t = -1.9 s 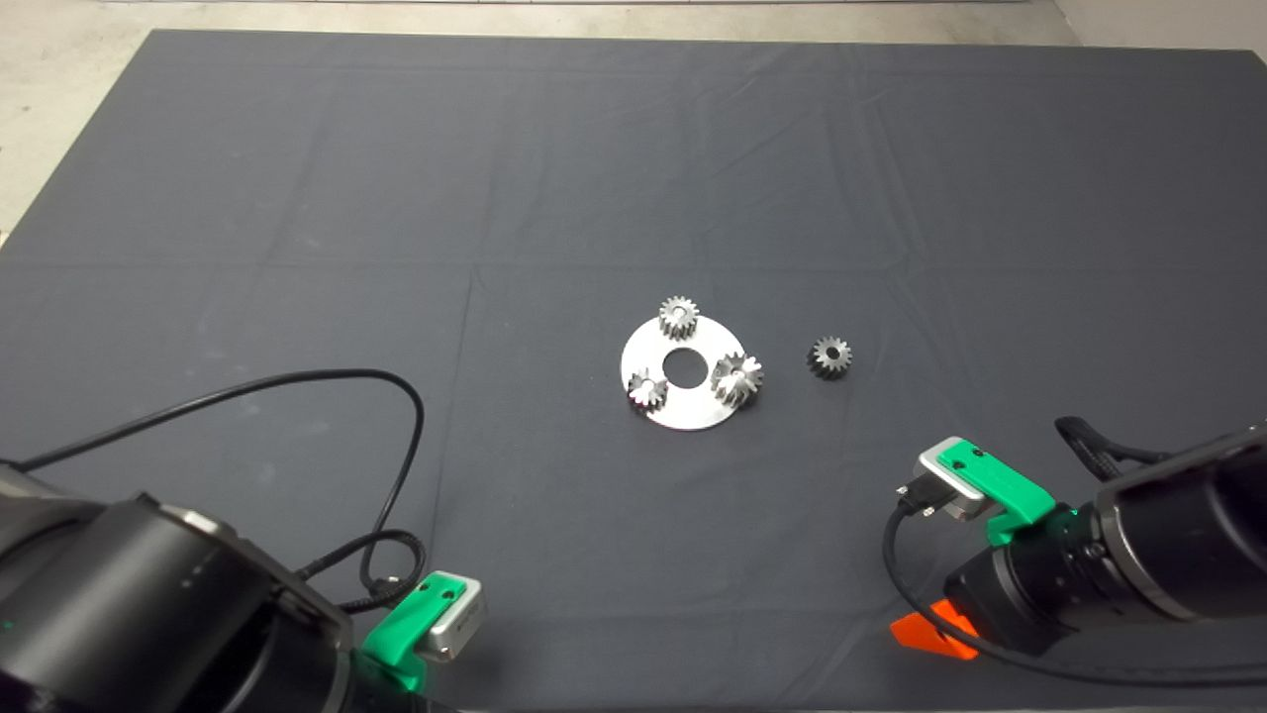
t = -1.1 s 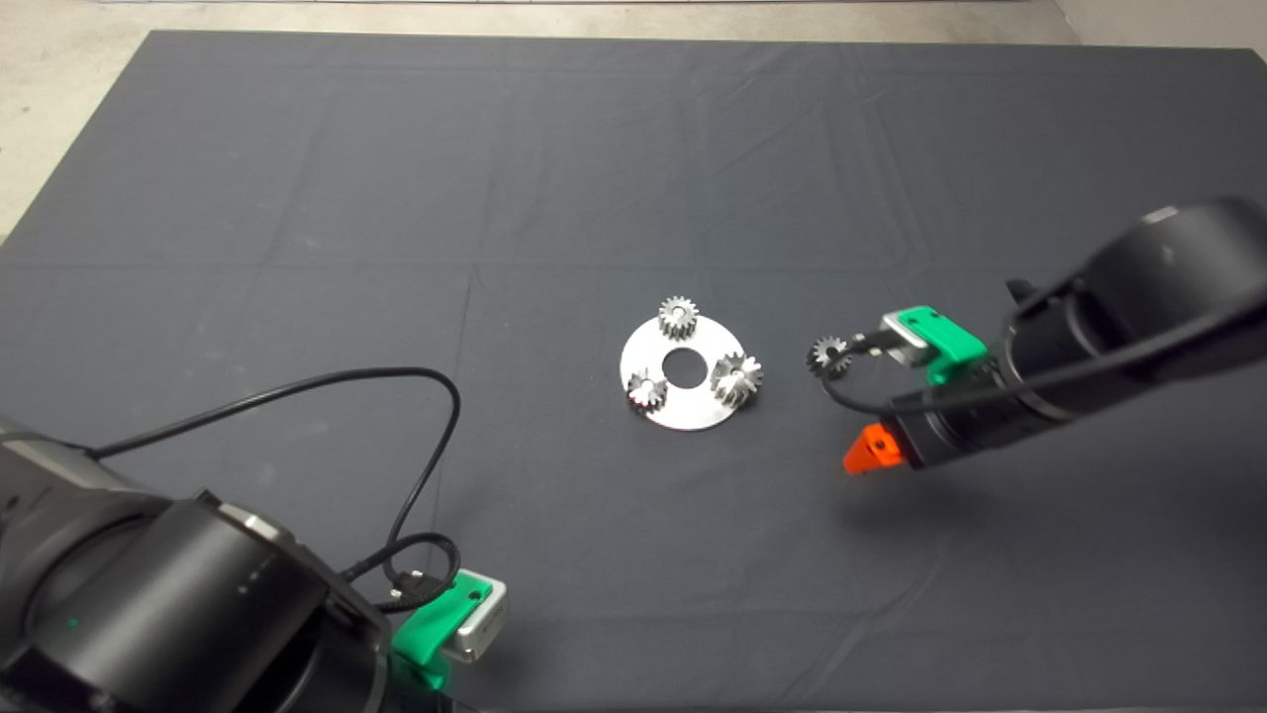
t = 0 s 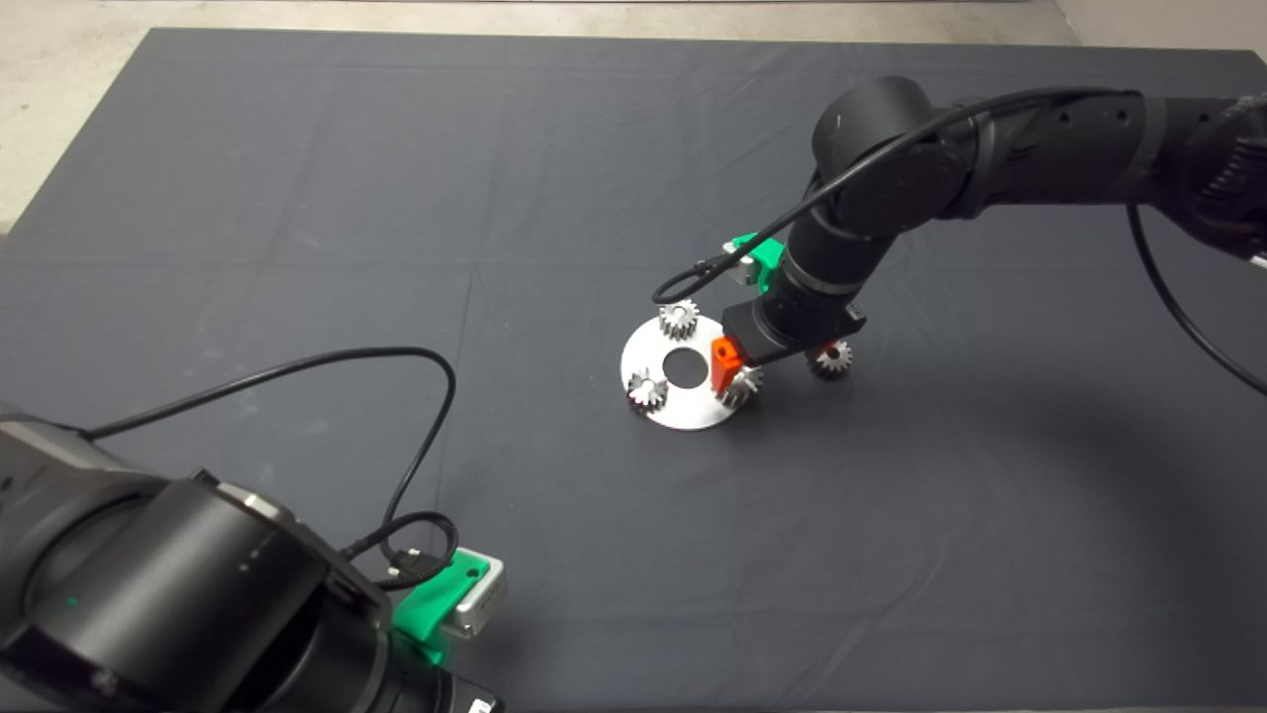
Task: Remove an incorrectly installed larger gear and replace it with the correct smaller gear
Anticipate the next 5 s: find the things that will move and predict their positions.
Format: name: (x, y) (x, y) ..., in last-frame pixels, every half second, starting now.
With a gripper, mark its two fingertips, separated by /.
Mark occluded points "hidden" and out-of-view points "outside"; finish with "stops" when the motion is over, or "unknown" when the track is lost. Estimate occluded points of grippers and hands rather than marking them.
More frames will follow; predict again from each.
right gripper: (719, 390)/(820, 360) (715, 420)/(807, 388) (702, 417)/(791, 383) (689, 411)/(776, 376) (689, 399)/(775, 365) (689, 400)/(771, 365) (689, 404)/(768, 368) (694, 402)/(768, 368) (707, 394)/(766, 366) stops

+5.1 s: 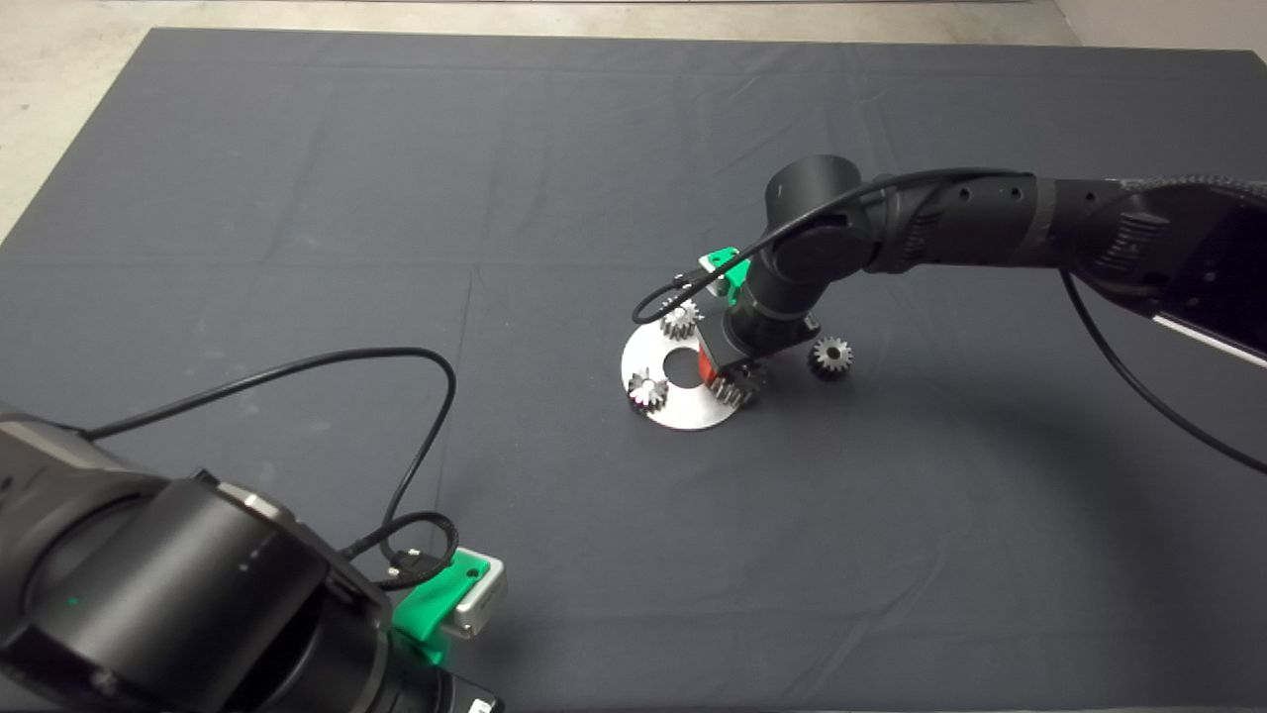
larger silver gear: (737, 380) (737, 380) (737, 380) (737, 380) (737, 380) (737, 380) (737, 380) (737, 380) (737, 379) (737, 378) (771, 358)
right gripper: (709, 386)/(766, 364) (707, 384)/(764, 364) (702, 384)/(763, 368) (704, 383)/(760, 368) (708, 381)/(758, 368) (712, 380)/(756, 368) (713, 380)/(756, 368) (713, 380)/(756, 368) (713, 378)/(756, 367) (713, 376)/(756, 365) (746, 354)/(791, 344)

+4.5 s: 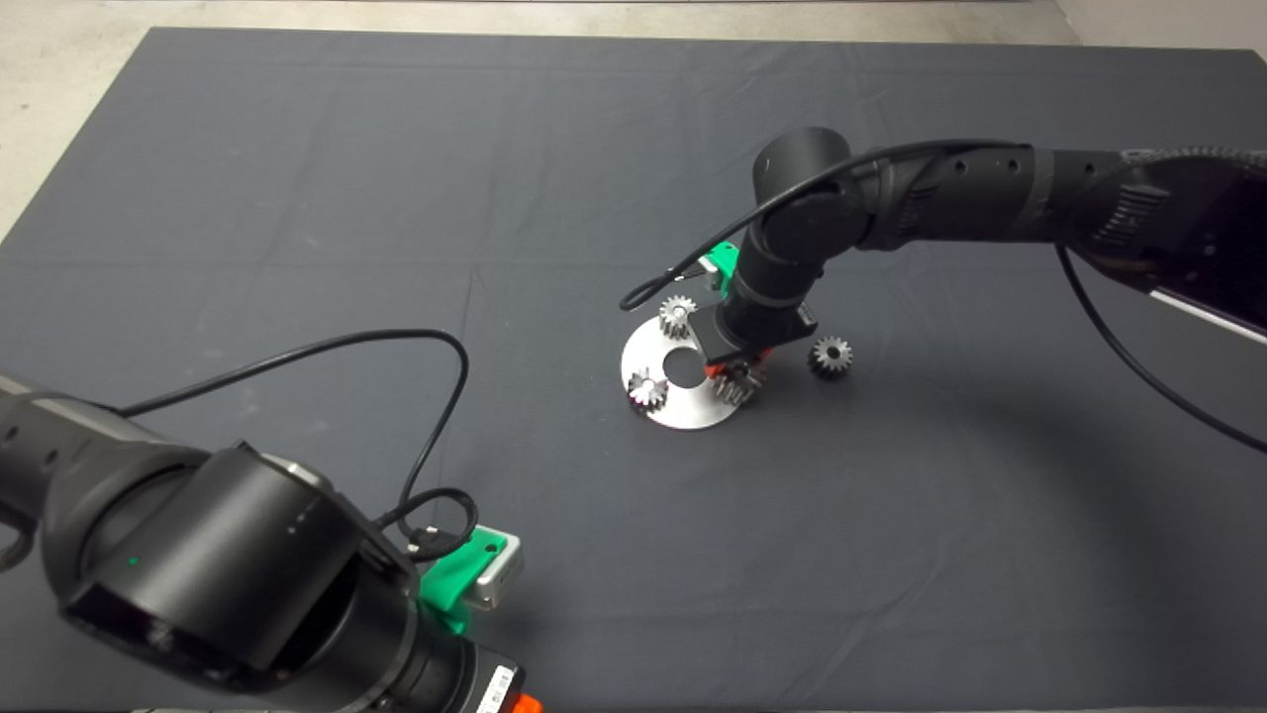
larger silver gear: (737, 378) (774, 357) (811, 339) (848, 339) (886, 340) (920, 342) (930, 345) (925, 344) (905, 340) (885, 335) (874, 333)
left gripper: outside outside (556, 703)/(550, 711) (566, 702)/(560, 711) (576, 702)/(570, 711) stops
right gripper: (713, 376)/(756, 364) (749, 352)/(793, 342) (785, 331)/(831, 323) (821, 332)/(868, 324) (858, 334)/(906, 326) (889, 336)/(939, 328) (898, 339)/(950, 331) (896, 340)/(948, 332) (892, 338)/(946, 329) (887, 336)/(944, 327) (863, 334)/(921, 323)

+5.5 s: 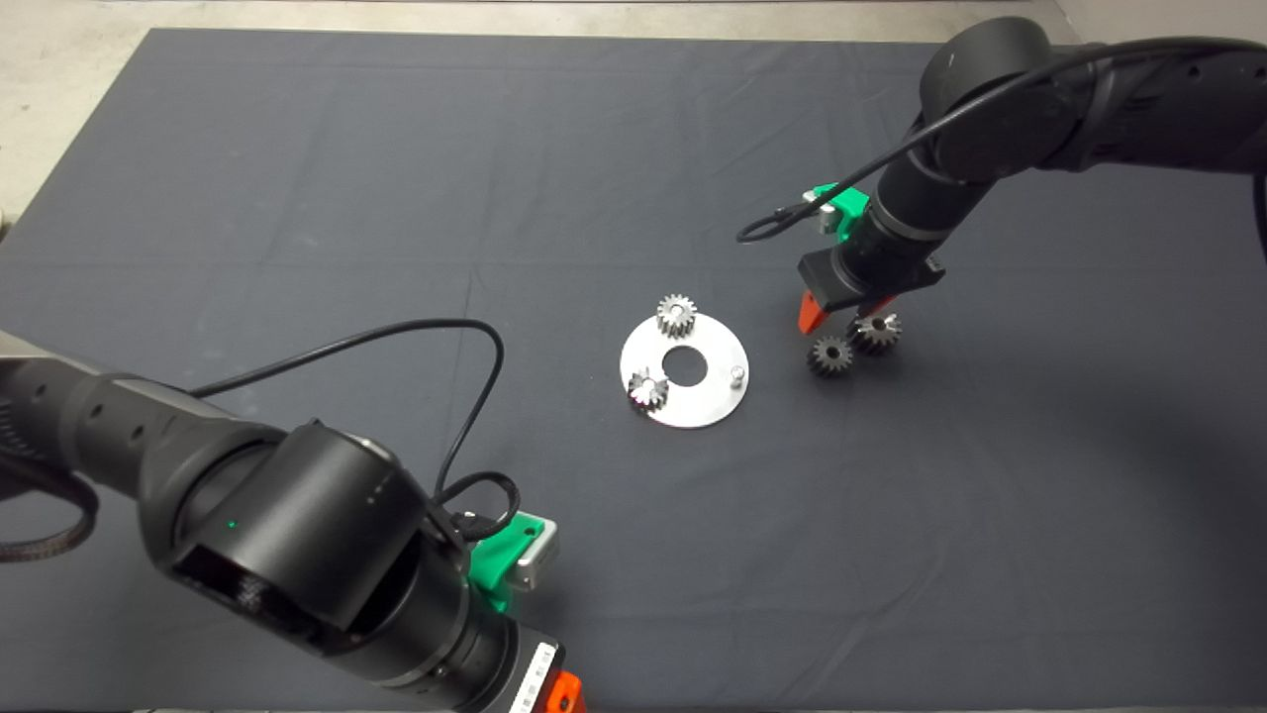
left gripper: (582, 699)/(576, 711) (582, 696)/(576, 710) (583, 686)/(578, 703) (584, 672)/(580, 693) (587, 662)/(581, 685) (588, 658)/(582, 681) stops
right gripper: (806, 333)/(865, 317) (810, 349)/(883, 329) (807, 363)/(887, 341) (799, 376)/(885, 354) (798, 376)/(885, 355) (795, 371)/(882, 351) (790, 366)/(876, 346) (786, 360)/(871, 340) (792, 357)/(869, 341) (794, 358)/(861, 344) (789, 360)/(849, 346)

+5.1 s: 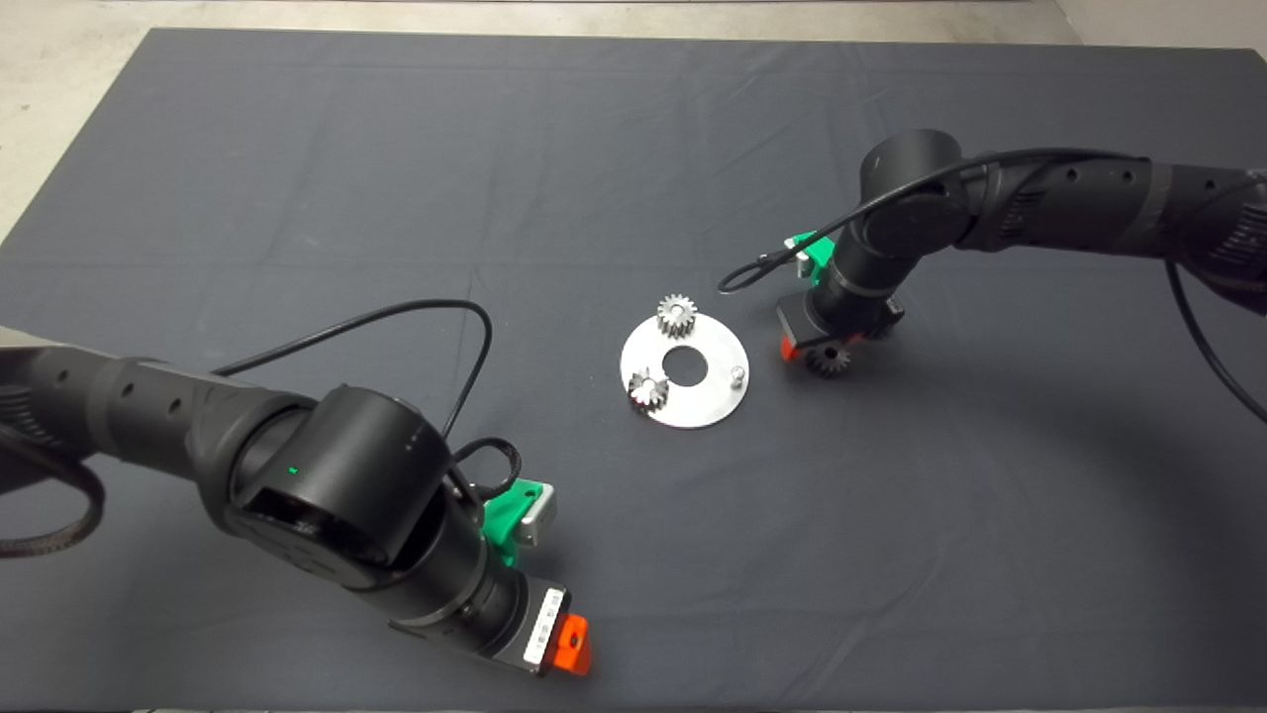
smaller silver gear: (827, 356) (822, 359) (826, 364) (849, 364) stops
right gripper: (788, 360)/(847, 347) (783, 361)/(845, 347) (806, 366)/(863, 355) (827, 366)/(883, 356) (833, 369)/(886, 359) (835, 373)/(885, 363) stops

